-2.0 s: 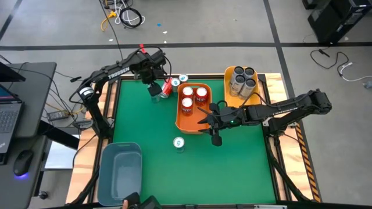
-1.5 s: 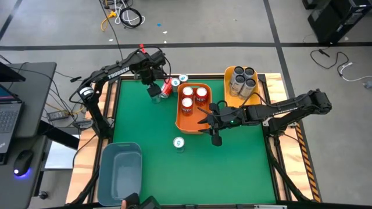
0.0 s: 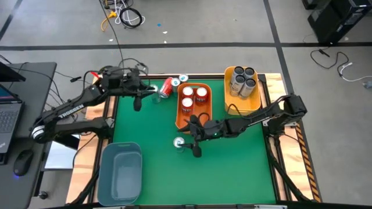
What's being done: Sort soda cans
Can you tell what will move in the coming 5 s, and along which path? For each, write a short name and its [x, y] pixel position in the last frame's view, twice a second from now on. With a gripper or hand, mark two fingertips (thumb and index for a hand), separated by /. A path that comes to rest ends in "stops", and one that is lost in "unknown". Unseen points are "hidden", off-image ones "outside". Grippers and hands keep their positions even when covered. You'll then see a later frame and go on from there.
robot's left gripper: [155, 89]/[155, 92] [153, 106]/[152, 109] [151, 111]/[151, 114] [151, 116]/[150, 118] [148, 123]/[147, 125] [147, 127]/[146, 130] [138, 142]/[138, 143] [138, 150]/[138, 150] [138, 150]/[138, 150] stops
robot's right gripper: [178, 144]/[178, 132] [175, 147]/[176, 133] [174, 144]/[175, 130] [176, 149]/[176, 135] [175, 147]/[176, 133] [176, 149]/[176, 134] [176, 147]/[177, 135] [176, 147]/[177, 135] [174, 150]/[174, 136] [174, 148]/[174, 139] [173, 144]/[173, 135]

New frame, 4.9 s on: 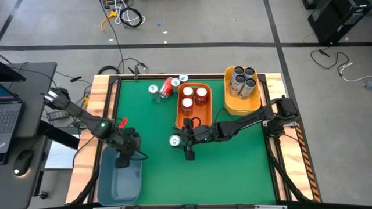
blue plastic bin: [120, 174] [127, 161] [136, 152] [137, 150] stops
green soda can: [176, 143] [179, 135] [186, 126] [175, 126] [160, 129] [148, 131] [149, 132] stops
robot's left gripper: [135, 154]/[134, 155] [145, 139]/[145, 139] [160, 121]/[160, 122] [151, 108]/[151, 108] [143, 106]/[143, 106] [142, 105]/[142, 106] [142, 105]/[142, 106] [142, 105]/[142, 106] [141, 102]/[141, 102] [137, 98]/[137, 98] [136, 98]/[136, 98]
robot's right gripper: [173, 146]/[173, 136] [175, 138]/[175, 128] [184, 127]/[185, 116] [169, 128]/[170, 117] [144, 134]/[144, 123] [145, 134]/[145, 125] [147, 136]/[147, 126] [147, 136]/[147, 125] [152, 108]/[155, 94] [148, 92]/[155, 81] [149, 93]/[156, 83]

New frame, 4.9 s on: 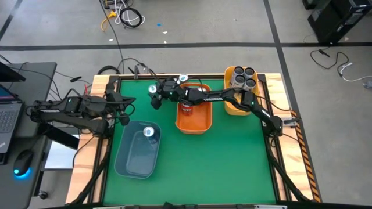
green soda can: [154, 93] [154, 93] [154, 93] [154, 94] [151, 97] [142, 110] [135, 121] [137, 120] [145, 122] [143, 138] [143, 145]
robot's left gripper: [136, 98]/[136, 98] [136, 98]/[136, 98] [136, 98]/[136, 99] [136, 98]/[136, 99] [136, 98]/[136, 99] [127, 89]/[127, 90] [123, 88]/[123, 88] [127, 95]/[127, 95] [131, 106]/[131, 107] stops
robot's right gripper: [149, 93]/[156, 83] [150, 92]/[156, 84] [150, 92]/[156, 82] [150, 95]/[156, 85] [149, 94]/[152, 87] [136, 101]/[139, 92] [131, 122]/[132, 112] [132, 123]/[133, 113] [143, 121]/[143, 111] [141, 143]/[140, 133] [139, 151]/[138, 142]

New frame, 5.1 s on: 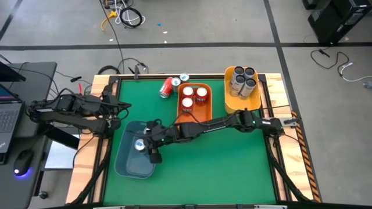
human hand: outside outside outside outside outside outside [137, 197]/[142, 205] [143, 196]/[148, 204] [146, 193]/[151, 202] stops
robot's left gripper: [132, 105]/[132, 105] [132, 105]/[132, 105] [132, 105]/[132, 105] [139, 101]/[139, 101] [157, 90]/[157, 90] [169, 81]/[169, 81] [171, 77]/[173, 80] [174, 78]/[178, 84] [176, 77]/[180, 84] [174, 76]/[177, 83] [173, 75]/[177, 83]
robot's right gripper: [140, 151]/[139, 142] [144, 154]/[144, 145] [146, 157]/[146, 143] [148, 154]/[146, 139] [175, 126]/[174, 113] [187, 116]/[186, 108] [192, 122]/[191, 115] stops

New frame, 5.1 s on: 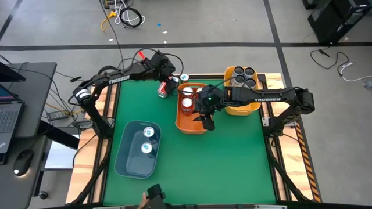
green soda can: [175, 86] [176, 86] [176, 86] [175, 86] [175, 85] [175, 85] [176, 84] [171, 78] [157, 85] [140, 102] [134, 119]
human hand: [144, 193]/[149, 201] [139, 199]/[146, 201] [143, 196]/[148, 202] [145, 196]/[150, 203] [148, 196]/[151, 203] [150, 196]/[152, 203] [152, 195]/[153, 203] outside outside outside outside
robot's left gripper: [173, 75]/[177, 82] [171, 74]/[175, 82] [172, 74]/[176, 83] [170, 74]/[175, 83] [171, 74]/[175, 84] [175, 75]/[178, 84] [175, 77]/[178, 84] [172, 70]/[175, 77] [158, 74]/[162, 81] [134, 93]/[140, 99] [129, 111]/[135, 117]
robot's right gripper: [194, 121]/[193, 114] [194, 121]/[193, 114] [195, 123]/[194, 117] [195, 125]/[193, 119] [195, 125]/[193, 119] [194, 125]/[192, 119] [193, 125]/[192, 119] [193, 125]/[192, 119] [192, 125]/[190, 119] [189, 128]/[187, 122] [186, 132]/[185, 126]

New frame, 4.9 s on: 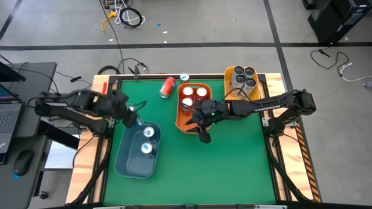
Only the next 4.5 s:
green soda can: [134, 116] [134, 128] [136, 134] [136, 137] stops
robot's left gripper: [129, 108]/[136, 113] [132, 122]/[137, 128] [133, 129]/[138, 136] [136, 129]/[140, 136] [134, 129]/[141, 141] [132, 124]/[140, 136] [136, 106]/[145, 118] [156, 87]/[164, 97] [164, 82]/[172, 89] [166, 83]/[173, 90]

